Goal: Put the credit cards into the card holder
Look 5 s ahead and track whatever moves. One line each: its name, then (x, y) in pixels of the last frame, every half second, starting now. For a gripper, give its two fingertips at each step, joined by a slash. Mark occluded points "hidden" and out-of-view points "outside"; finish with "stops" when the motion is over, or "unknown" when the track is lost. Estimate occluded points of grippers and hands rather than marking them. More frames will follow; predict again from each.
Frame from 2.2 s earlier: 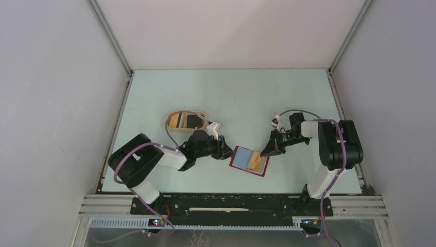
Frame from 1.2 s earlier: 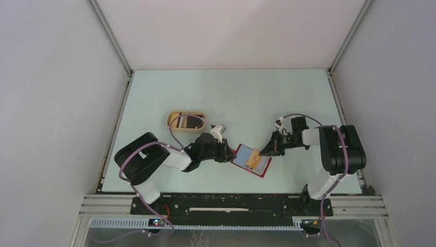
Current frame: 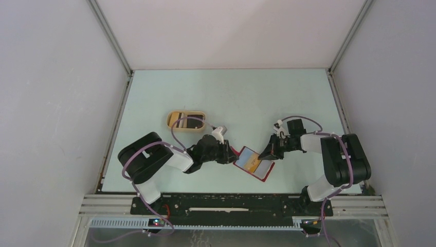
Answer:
robot's right gripper: (258, 158)/(258, 158) (255, 155)/(255, 155) (251, 147)/(255, 149) (253, 145)/(257, 145) (255, 152)/(255, 152) (252, 154)/(252, 154) (249, 152)/(249, 152) (256, 146)/(256, 146) (253, 151)/(253, 151) (253, 155)/(253, 155) (253, 155)/(253, 155)

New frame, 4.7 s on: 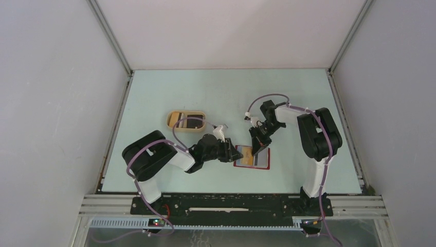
orange credit card: (247, 156) (248, 156) (247, 156) (247, 156) (247, 156) (247, 156) (248, 156) (251, 155) (255, 155) (259, 155) (260, 156)
robot's left gripper: (239, 155)/(242, 155) (241, 154)/(244, 154) (241, 152)/(244, 152) (239, 153)/(241, 152) (238, 153)/(241, 153) (238, 154)/(241, 154) (241, 156)/(243, 156) (246, 155)/(248, 154) (251, 152)/(253, 152) (261, 154)/(264, 154) (256, 146)/(259, 148)
robot's right gripper: (253, 155)/(253, 155) (253, 155)/(253, 155) (253, 155)/(253, 155) (253, 155)/(253, 155) (253, 155)/(253, 155) (253, 155)/(253, 155) (253, 155)/(253, 155) (256, 151)/(256, 151) (260, 144)/(260, 144) (268, 135)/(268, 135) (272, 121)/(274, 119)

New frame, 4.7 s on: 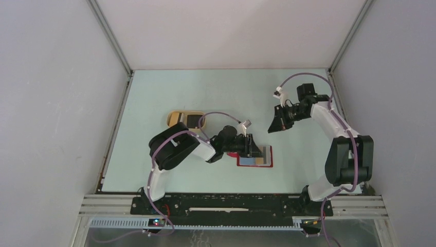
robot's left gripper: (261, 155)/(264, 155) (243, 131)/(250, 136) (189, 117)/(205, 119) (172, 120)/(187, 120) (171, 117)/(184, 117) (171, 118)/(183, 118) (170, 119)/(183, 119) (171, 121)/(181, 121) (172, 120)/(182, 120) (176, 116)/(185, 114) (178, 117)/(186, 114)
robot's right gripper: (269, 131)/(269, 131) (268, 111)/(278, 98) (256, 127)/(261, 116) (251, 131)/(255, 121) (250, 133)/(254, 124) (249, 134)/(253, 127) (249, 135)/(252, 127) (249, 135)/(252, 127) (249, 135)/(252, 128) (224, 117)/(228, 114) (193, 106)/(198, 108)

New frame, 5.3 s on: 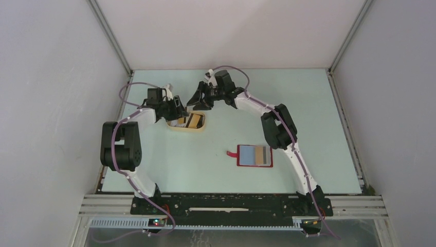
robot's right gripper: (187, 105)/(193, 109) (184, 107)/(191, 111) (184, 112)/(187, 114) (186, 114)/(186, 114) (186, 113)/(186, 113) (188, 115)/(188, 115) (186, 115)/(187, 115) (186, 115)/(188, 115) (188, 115)/(190, 116) (189, 114)/(191, 115) (190, 111)/(192, 112)

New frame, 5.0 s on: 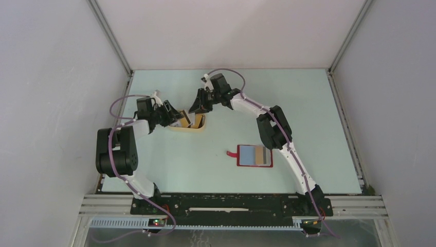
white credit card: (190, 118) (191, 117) (196, 111) (221, 123) (249, 140) (263, 149) (269, 146) (268, 148) (265, 150) (261, 152) (259, 150)
robot's left gripper: (177, 119)/(183, 116) (176, 118)/(182, 115) (172, 112)/(178, 109) (191, 111)/(198, 113) (214, 136)/(220, 140) (233, 150)/(238, 153) (243, 151)/(247, 152) (246, 155)/(249, 156) (248, 154)/(250, 155) (250, 149)/(252, 150) (251, 149)/(253, 149)
robot's right gripper: (190, 111)/(192, 112) (194, 113)/(194, 113) (198, 104)/(198, 104) (218, 118)/(218, 118) (250, 138)/(250, 138) (264, 141)/(264, 141) (271, 141)/(271, 141) (270, 145)/(270, 145) (264, 148)/(264, 148) (261, 146)/(261, 146) (259, 145)/(259, 145)

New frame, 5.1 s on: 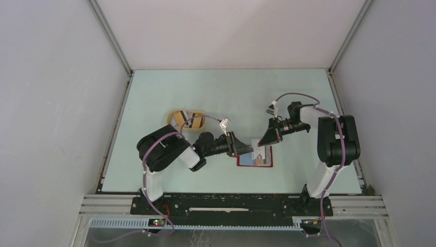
white credit card: (258, 149) (257, 150) (257, 152) (254, 154) (249, 151) (247, 151) (247, 151) (248, 152) (249, 154) (252, 155) (254, 156)
robot's left gripper: (251, 149)/(253, 149) (252, 148)/(253, 148) (253, 148)/(253, 148) (249, 149)/(249, 149) (244, 145)/(244, 145) (243, 148)/(243, 148) (244, 148)/(244, 148) (245, 148)/(245, 148) (246, 151)/(246, 151) (248, 152)/(248, 152) (250, 152)/(250, 152)
robot's right gripper: (258, 144)/(258, 144) (257, 145)/(257, 145) (256, 147)/(256, 147) (258, 146)/(260, 145) (265, 145)/(265, 145) (265, 152)/(265, 152) stops

